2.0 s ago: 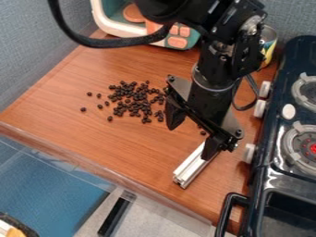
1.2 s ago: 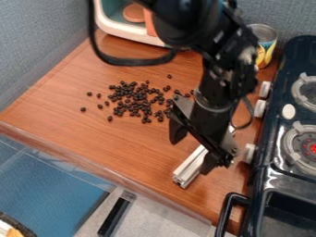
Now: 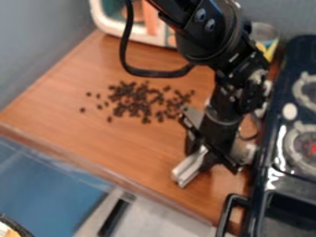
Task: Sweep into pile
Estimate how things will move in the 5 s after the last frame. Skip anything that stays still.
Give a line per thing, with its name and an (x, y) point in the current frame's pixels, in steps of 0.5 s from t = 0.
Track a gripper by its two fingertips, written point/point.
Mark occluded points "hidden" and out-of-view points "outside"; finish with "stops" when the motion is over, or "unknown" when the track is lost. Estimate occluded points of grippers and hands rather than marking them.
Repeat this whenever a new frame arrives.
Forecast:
silver aluminum bar: (205, 153) (202, 157) (204, 156) (213, 143) (213, 131) (198, 117) (174, 106) (148, 102) (122, 100) (111, 95) (99, 91)
dark coffee beans: (144, 101) (144, 101) (144, 101) (144, 101) (144, 101) (142, 101) (139, 100) (125, 98) (109, 97) (98, 97) (87, 97)
black robot gripper: (189, 157)/(202, 170) (186, 161)/(199, 176) (187, 160)/(200, 175) (195, 148)/(210, 161) (197, 136)/(212, 147) (184, 121)/(200, 129) (163, 110)/(180, 115) (137, 106)/(153, 111) (109, 105)/(125, 110) (96, 100)/(113, 104) (83, 95)/(100, 98)

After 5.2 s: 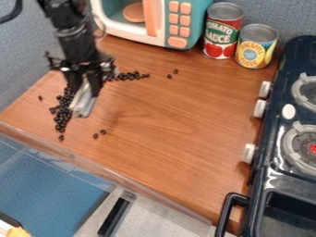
silver aluminum bar: (94, 89) (134, 87) (171, 88) (181, 82) (187, 80) (164, 79) (137, 83) (109, 88) (104, 79) (103, 67) (119, 62)
dark coffee beans: (83, 96) (83, 96) (83, 96) (83, 96) (83, 96) (82, 97) (79, 97) (76, 97) (71, 97) (65, 98) (62, 98)
black robot gripper: (78, 93)/(95, 96) (123, 94)/(141, 97) (161, 97)/(178, 99) (172, 91)/(189, 93) (177, 89)/(195, 90) (155, 88)/(173, 88) (129, 93)/(146, 92) (102, 98)/(119, 96) (97, 90)/(114, 87) (96, 78)/(114, 76) (112, 74)/(130, 71)

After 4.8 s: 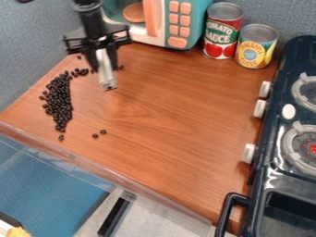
silver aluminum bar: (103, 60) (125, 63) (129, 64) (114, 70) (92, 78) (82, 83) (118, 75) (129, 85) (123, 106) (117, 128) (105, 129)
black robot gripper: (96, 72)/(115, 69) (118, 74)/(135, 71) (122, 75)/(139, 72) (108, 80)/(124, 78) (86, 89)/(103, 87) (75, 95)/(93, 92) (111, 87)/(129, 85) (120, 96)/(137, 96) (110, 115)/(126, 119) (99, 134)/(115, 143) (88, 134)/(105, 143)

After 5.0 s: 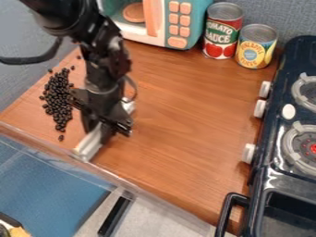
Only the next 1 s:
silver aluminum bar: (105, 129) (86, 116) (75, 113)
black robot gripper: (88, 134)/(105, 143) (69, 122)/(85, 131) (58, 119)/(74, 128)

